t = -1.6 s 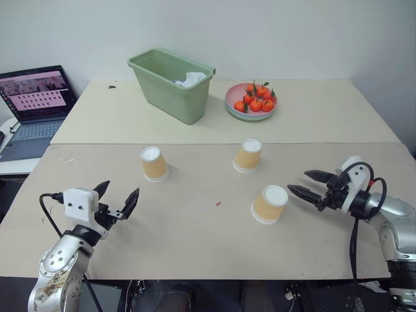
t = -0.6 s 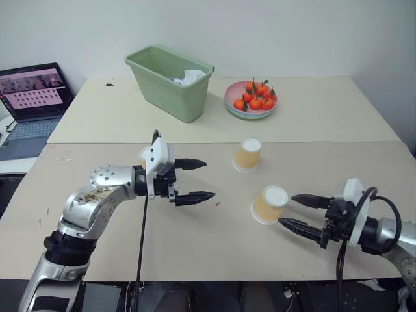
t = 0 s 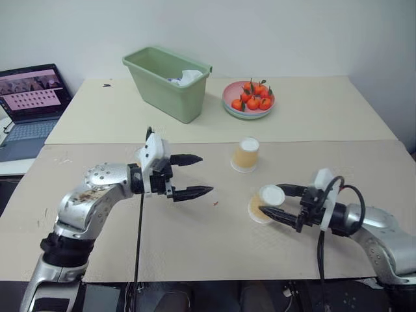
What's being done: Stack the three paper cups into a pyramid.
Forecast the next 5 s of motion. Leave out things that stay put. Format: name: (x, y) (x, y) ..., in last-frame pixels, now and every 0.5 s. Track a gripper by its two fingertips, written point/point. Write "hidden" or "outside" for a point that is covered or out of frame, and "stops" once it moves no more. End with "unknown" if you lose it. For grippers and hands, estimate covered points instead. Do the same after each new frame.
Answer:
tan paper cup: (266, 204) (226, 196) (193, 189) (195, 187) (195, 187) (194, 187) (193, 187) (193, 187) (193, 187) (189, 186) (187, 186)
tan paper cup: (245, 155) (244, 154) (242, 154) (240, 154) (238, 153) (237, 153) (236, 153) (240, 164) (249, 181) (232, 186) (220, 188)
tan paper cup: (150, 164) (148, 165) (147, 165) (145, 165) (144, 165) (143, 166) (141, 166) (141, 166) stops
left gripper: (203, 159)/(214, 188) (175, 163)/(193, 187) (151, 165)/(175, 186) (148, 162)/(174, 182) (158, 158)/(180, 180) (167, 156)/(187, 180) (177, 154)/(194, 180) (162, 166)/(180, 187) (137, 185)/(159, 199) (139, 178)/(161, 193) (140, 174)/(163, 188)
right gripper: (270, 187)/(258, 207) (228, 177)/(219, 200) (196, 170)/(190, 194) (203, 169)/(200, 193) (223, 164)/(219, 185) (235, 151)/(227, 170) (247, 139)/(235, 156) (247, 146)/(237, 163) (247, 162)/(242, 180) (229, 166)/(225, 187) (215, 167)/(212, 190)

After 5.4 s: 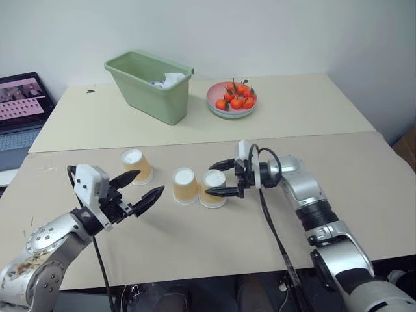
tan paper cup: (137, 167) (140, 166) (142, 165) (142, 165) (142, 165) (156, 148) (191, 108) (197, 136) (202, 159) (200, 168) (200, 168)
left gripper: (140, 170)/(165, 186) (123, 173)/(148, 183) (106, 175)/(131, 179) (109, 168)/(133, 172) (127, 155)/(147, 161) (146, 128)/(165, 138) (182, 79)/(202, 101) (194, 109)/(207, 132) (203, 133)/(211, 157) (207, 138)/(213, 164) (203, 92)/(216, 119)
right gripper: (208, 168)/(205, 191) (227, 165)/(222, 186) (245, 161)/(238, 182) (256, 157)/(247, 176) (260, 156)/(249, 176) (263, 155)/(251, 175) (263, 153)/(251, 174) (266, 154)/(253, 174) (268, 155)/(255, 174) stops

